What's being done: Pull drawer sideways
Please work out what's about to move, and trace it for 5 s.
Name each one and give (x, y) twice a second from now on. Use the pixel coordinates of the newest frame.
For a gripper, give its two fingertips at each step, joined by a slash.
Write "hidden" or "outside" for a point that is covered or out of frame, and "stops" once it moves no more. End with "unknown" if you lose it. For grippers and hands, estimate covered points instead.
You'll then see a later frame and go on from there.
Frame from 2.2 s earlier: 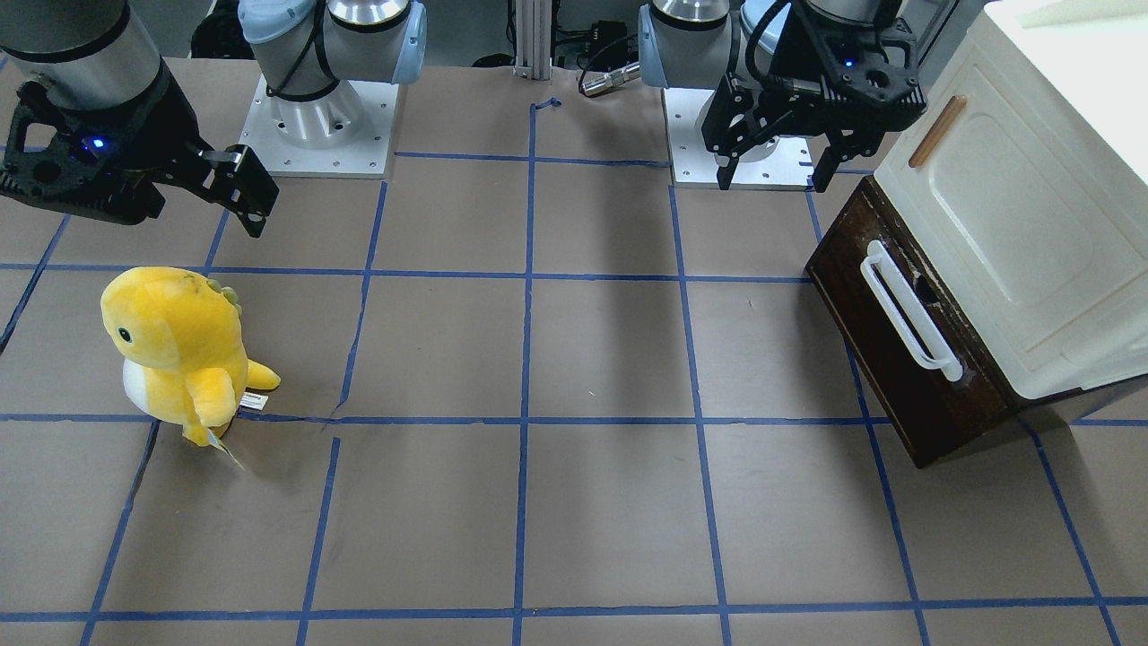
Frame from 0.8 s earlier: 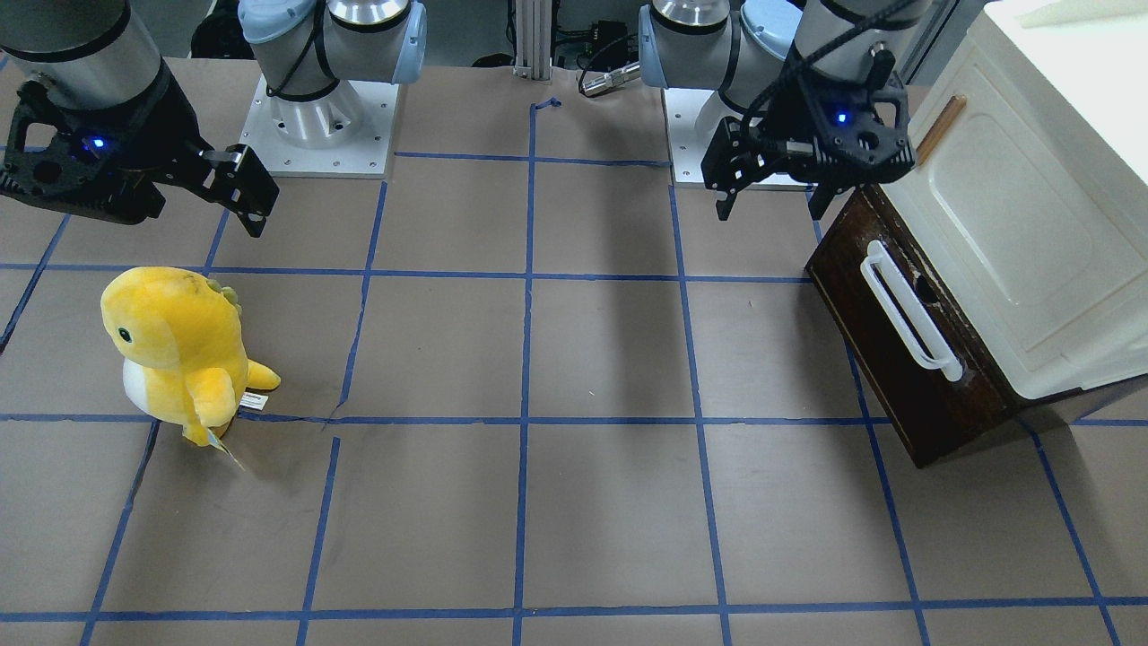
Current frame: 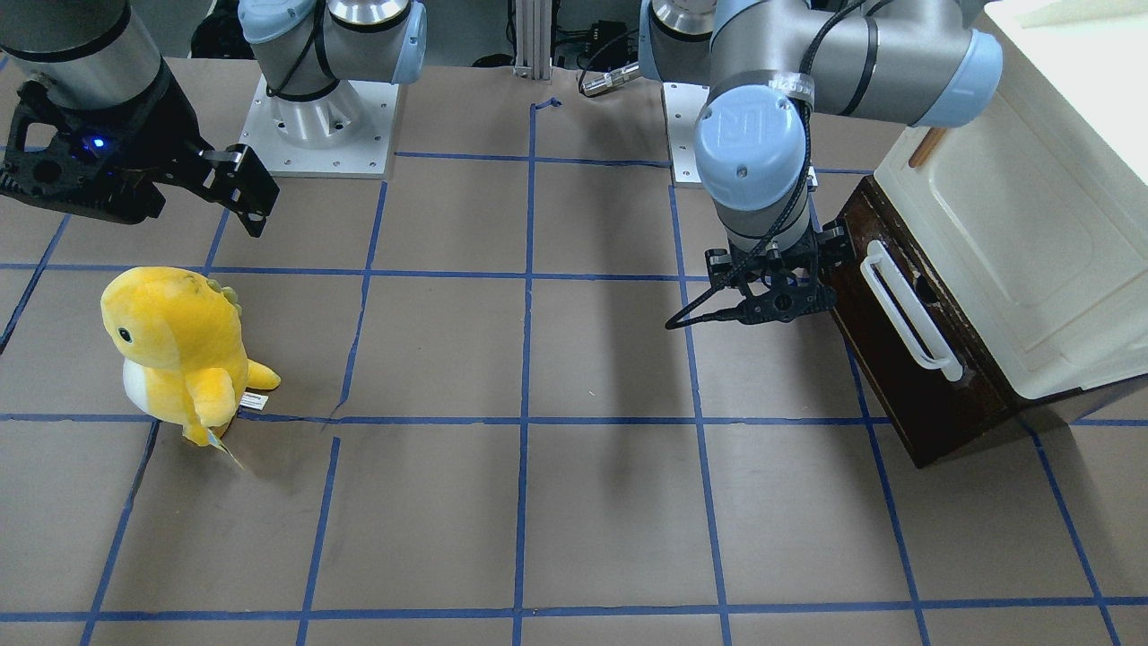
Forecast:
robot's left gripper: (823, 270)/(749, 288) (868, 274)/(803, 299) (903, 295)/(843, 316) (904, 308)/(850, 322) (905, 311)/(853, 321) (910, 313)/(859, 321) (920, 310)/(868, 318) (920, 310)/(884, 316) (912, 313)/(897, 315) (912, 314)/(896, 318) (899, 317)/(884, 321)

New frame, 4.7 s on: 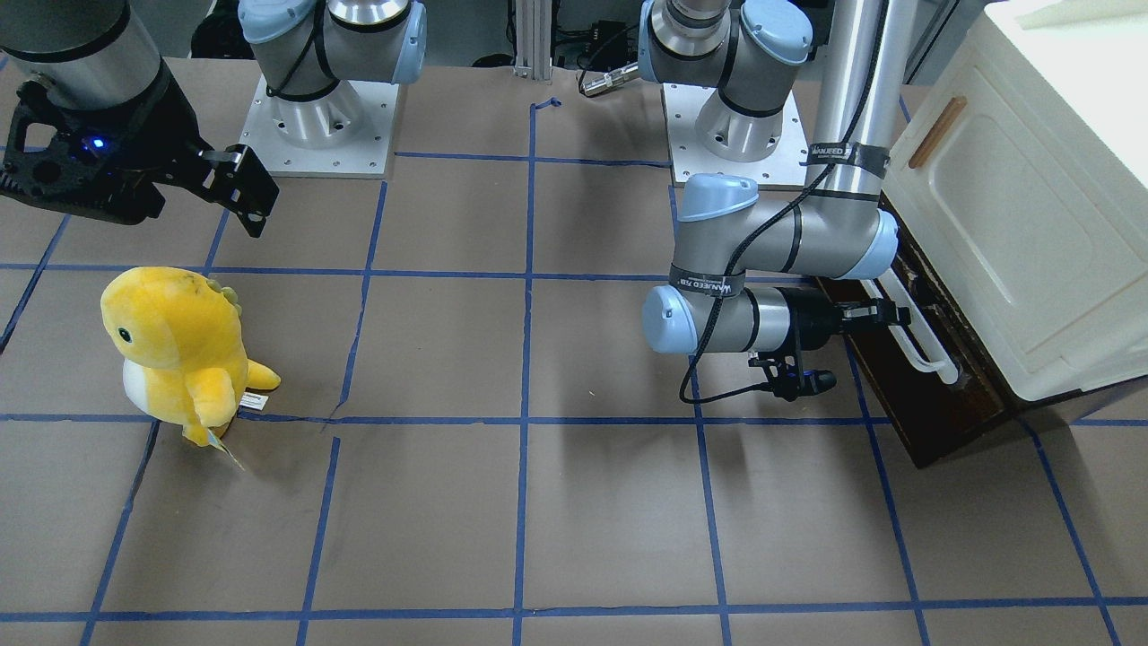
dark brown drawer with white handle: (970, 312) (956, 314) (947, 316) (939, 318) (929, 319) (922, 320) (916, 320) (911, 321) (904, 323) (897, 324) (891, 325)
robot's left gripper: (909, 315)/(894, 319) (893, 318)/(878, 321) (884, 320)/(870, 323) (875, 321)/(860, 324) (864, 325)/(850, 328) (850, 326)/(837, 329) (846, 327)/(833, 330) (845, 329)/(832, 332) (839, 330)/(826, 332) stops

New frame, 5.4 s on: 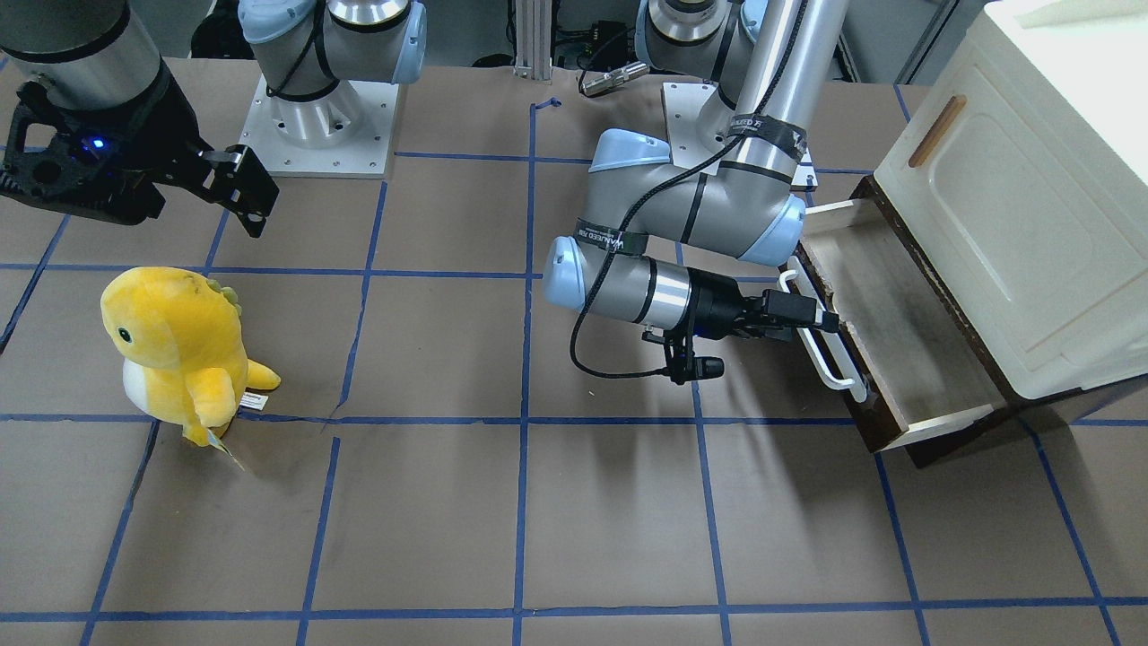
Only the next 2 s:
robot's left gripper: (838, 324)/(800, 333) (833, 306)/(769, 315) (796, 233)/(707, 242) (807, 195)/(714, 199) (810, 183)/(719, 183)

